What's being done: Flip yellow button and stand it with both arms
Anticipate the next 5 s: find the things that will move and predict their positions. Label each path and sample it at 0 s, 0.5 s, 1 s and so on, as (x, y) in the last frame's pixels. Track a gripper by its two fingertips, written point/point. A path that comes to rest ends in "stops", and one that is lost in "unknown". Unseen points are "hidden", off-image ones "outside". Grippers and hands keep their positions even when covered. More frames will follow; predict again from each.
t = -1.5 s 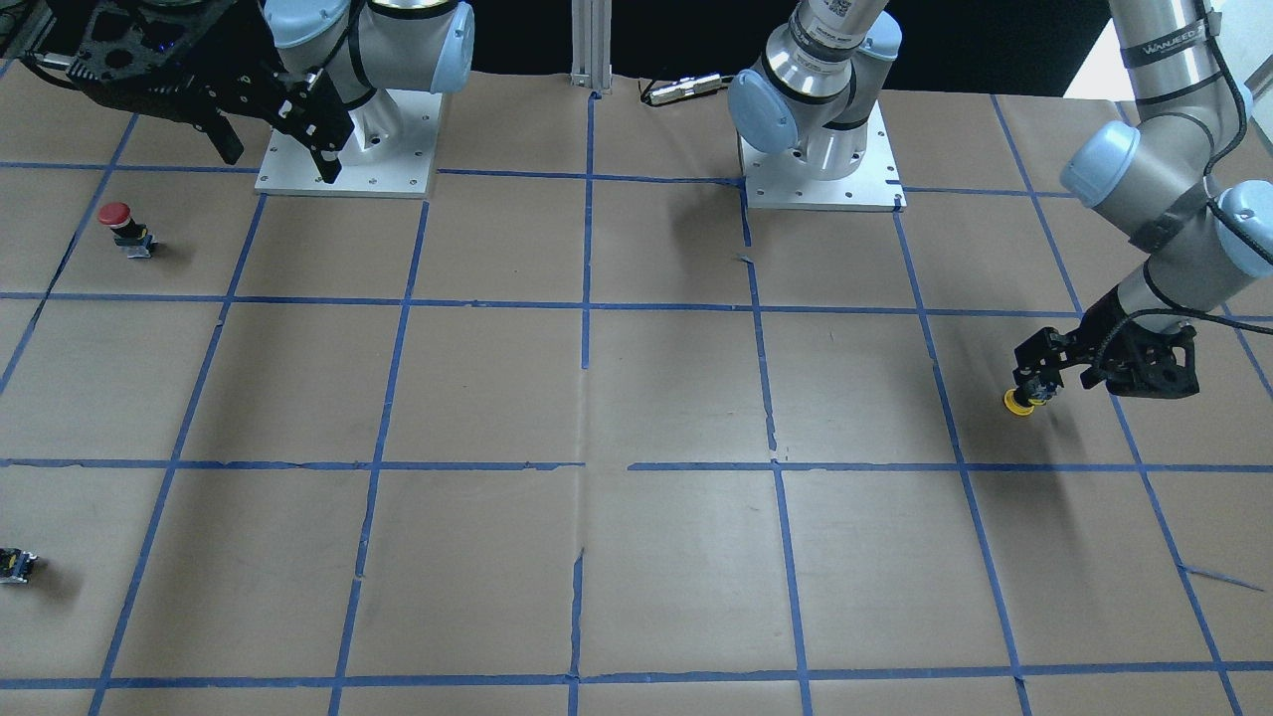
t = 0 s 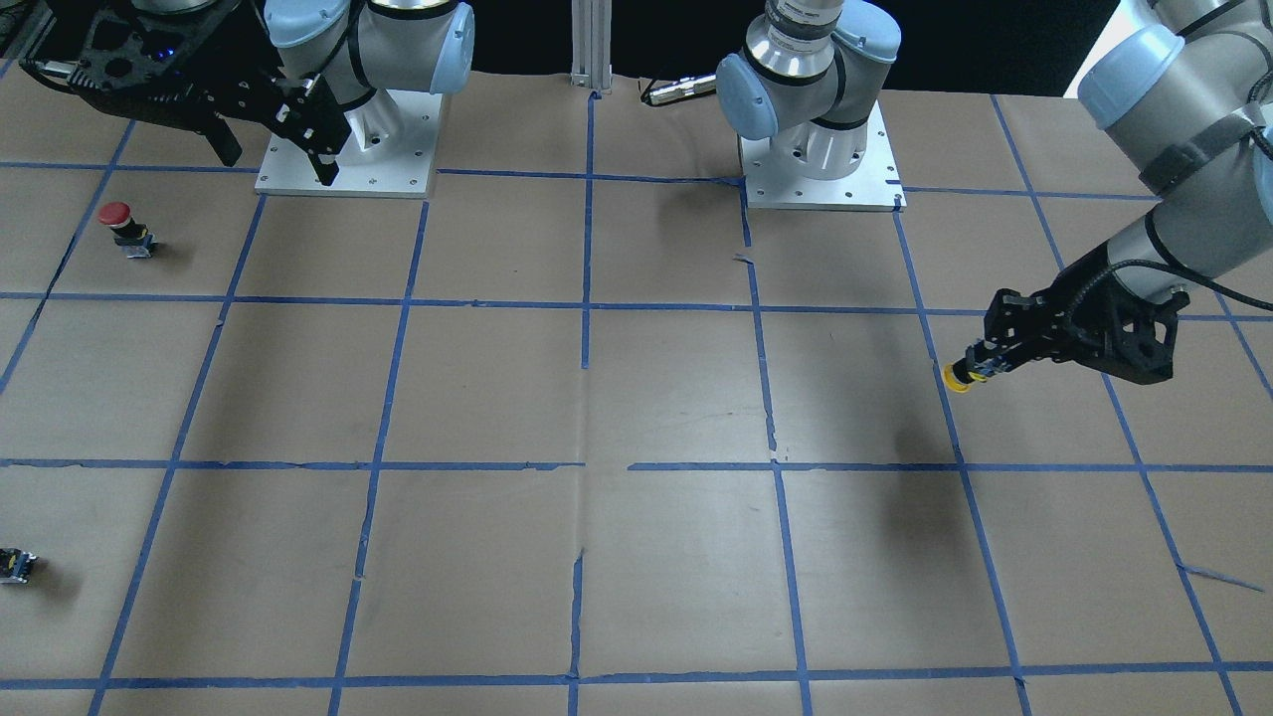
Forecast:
yellow push button: (973, 370) (770, 295) (606, 213) (543, 152) (537, 148) (533, 145) (533, 143) (532, 141) (531, 137) (529, 130) (513, 144)
robot's left gripper: (999, 364)/(976, 356) (794, 308)/(777, 295) (628, 221)/(619, 205) (567, 160)/(562, 140) (563, 158)/(558, 138) (562, 158)/(558, 137) (561, 156)/(557, 134) (560, 155)/(557, 133) (560, 153)/(557, 131) stops
robot's right gripper: (327, 178)/(238, 161) (345, 180)/(264, 161) (404, 202)/(363, 173) (418, 180)/(409, 146) (444, 142)/(439, 107) (471, 143)/(464, 107) (491, 144)/(481, 106) (502, 140)/(495, 101) (508, 141)/(503, 108) (514, 136)/(511, 117) (513, 135)/(510, 117)

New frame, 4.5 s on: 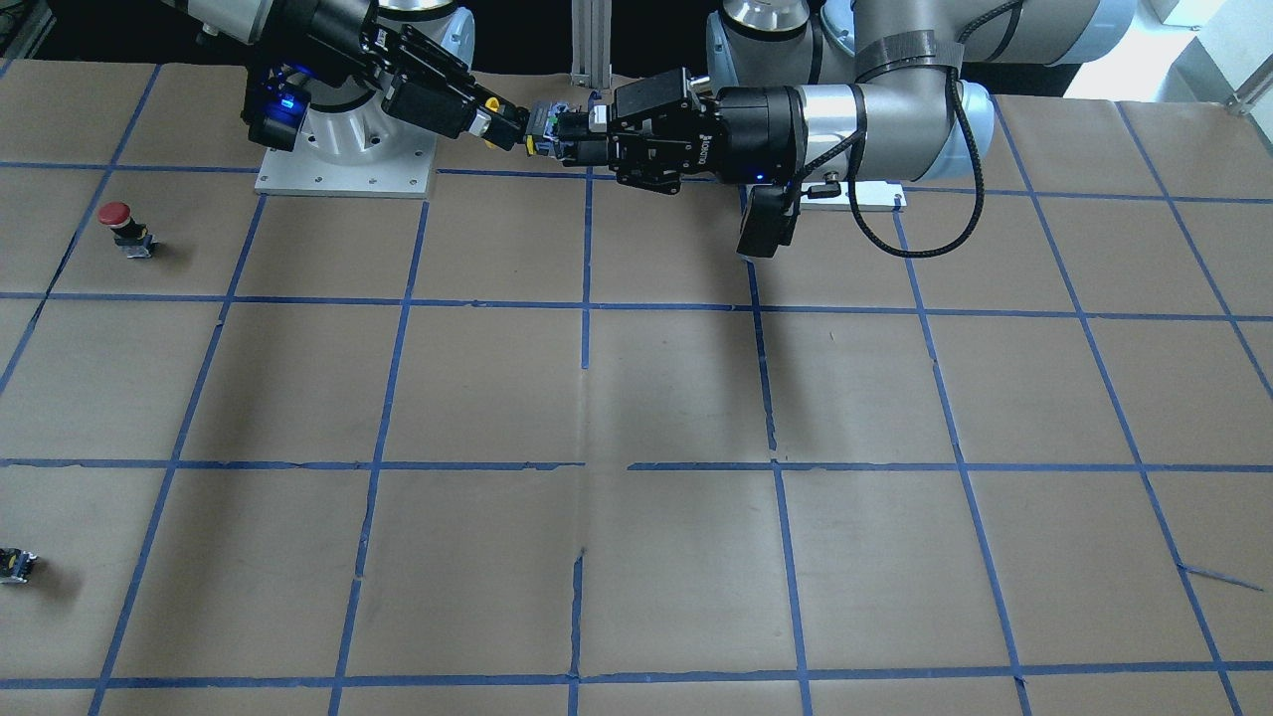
yellow push button: (529, 129) (512, 146) (495, 162) (406, 212) (290, 249) (173, 286) (111, 323) (64, 359) (49, 376) (59, 380) (65, 380)
robot's left gripper: (560, 150)/(557, 128) (569, 160)/(561, 120) (590, 172)/(572, 120) (680, 244)/(635, 200) (812, 302)/(747, 277) (925, 321)/(842, 316) (909, 303)/(817, 309) (876, 288)/(781, 287) (900, 286)/(806, 281) (918, 287)/(819, 282) (915, 288)/(817, 281)
robot's right gripper: (514, 136)/(511, 117) (513, 135)/(510, 117) (485, 156)/(482, 140) (400, 214)/(384, 206) (293, 238)/(257, 242) (177, 284)/(137, 294) (93, 333)/(50, 343) (52, 371)/(9, 379) (56, 376)/(15, 383) (70, 381)/(30, 388) (75, 380)/(35, 387)

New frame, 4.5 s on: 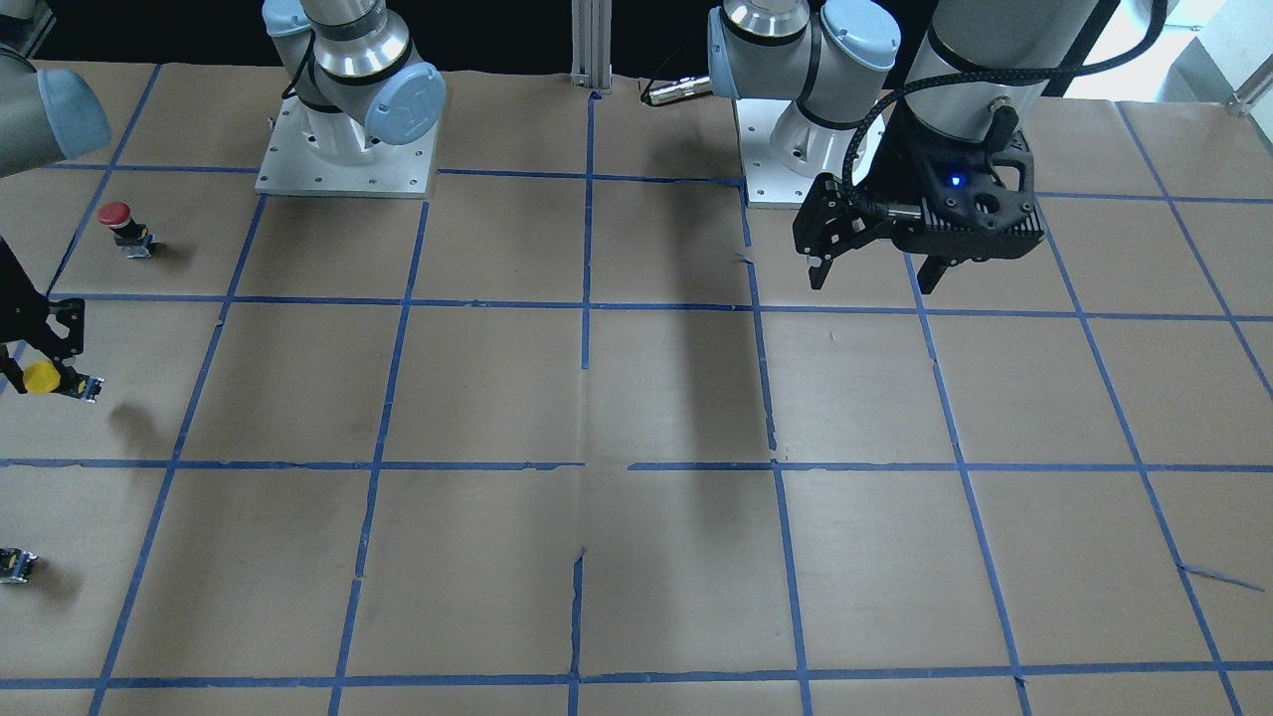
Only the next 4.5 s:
yellow push button: (60, 380) (65, 380) (69, 382) (73, 383) (79, 380) stops
robot's left gripper: (918, 287)/(819, 282) (915, 288)/(816, 281) (917, 288)/(817, 281) (921, 289)/(820, 282) (920, 287)/(818, 280) (916, 280)/(815, 273) (911, 291)/(812, 284) (902, 264)/(805, 257) stops
robot's right gripper: (71, 381)/(31, 388) (74, 380)/(35, 387) (78, 382)/(40, 389) (79, 383)/(40, 390) (98, 375)/(43, 385) (106, 355)/(21, 370) (92, 297)/(8, 304) (183, 241)/(98, 232) (349, 187)/(259, 174) (365, 138)/(273, 124)

